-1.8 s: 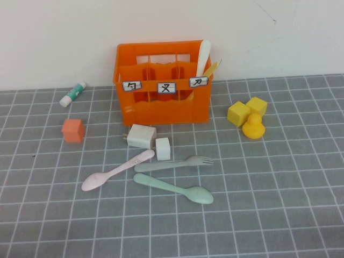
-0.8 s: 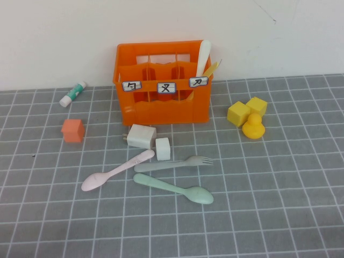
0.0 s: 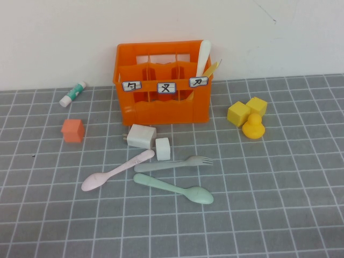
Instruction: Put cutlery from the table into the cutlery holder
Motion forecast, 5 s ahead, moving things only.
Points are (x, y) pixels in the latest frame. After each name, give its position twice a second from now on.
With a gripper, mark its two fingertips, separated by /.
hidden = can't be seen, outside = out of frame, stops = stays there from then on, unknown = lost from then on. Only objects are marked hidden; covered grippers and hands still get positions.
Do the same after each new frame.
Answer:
pink spoon: (116, 171) (116, 171) (116, 171) (116, 171) (116, 171) (116, 171) (116, 171) (111, 177) (102, 169) (69, 90) (91, 68)
robot's left gripper: outside outside (21, 192)/(21, 192) (53, 141)/(53, 141) (98, 143)/(113, 155) (129, 158)/(142, 173) (131, 161)/(143, 174) (130, 174)/(134, 178) (121, 163)/(126, 166) (81, 75)/(89, 77) (72, 36)/(81, 37)

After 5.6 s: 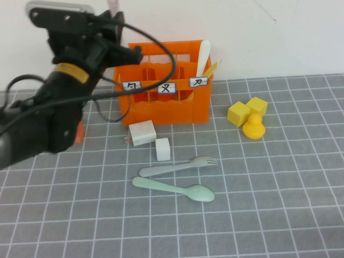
pink spoon: (117, 42) (131, 52) (130, 87) (129, 90) stops
robot's left gripper: (127, 18)/(133, 19) (136, 40)/(142, 40) (134, 44)/(149, 45) (172, 47)/(174, 49) (186, 101)/(186, 101) (110, 56)/(110, 56) (41, 88)/(41, 88) (108, 204)/(108, 204) (163, 177)/(166, 197) (178, 188)/(181, 209) (176, 199)/(177, 220)

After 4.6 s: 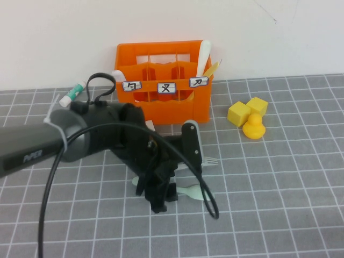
mint green spoon: (176, 189) (172, 197) (168, 206) (168, 208) (166, 211) (143, 174) (113, 106) (109, 30) (113, 9) (121, 22) (127, 47)
robot's left gripper: (181, 185)/(184, 205) (174, 202)/(175, 222) (171, 214)/(174, 228) (175, 219)/(177, 233) (176, 224)/(177, 230) (170, 194)/(172, 200) (120, 108)/(125, 111) (129, 26)/(136, 29) (133, 5)/(139, 6) (135, 25)/(140, 25) (137, 38)/(150, 38)

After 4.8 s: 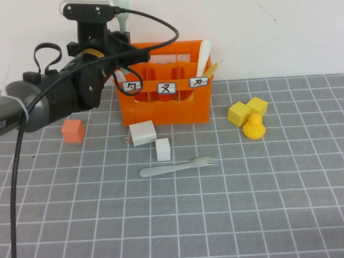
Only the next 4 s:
mint green spoon: (126, 37) (129, 62) (132, 77) stops
robot's left gripper: (139, 38)/(144, 38) (132, 21)/(149, 22) outside (55, 94)/(55, 94) (24, 179)/(24, 179) outside (3, 236)/(3, 236) outside outside

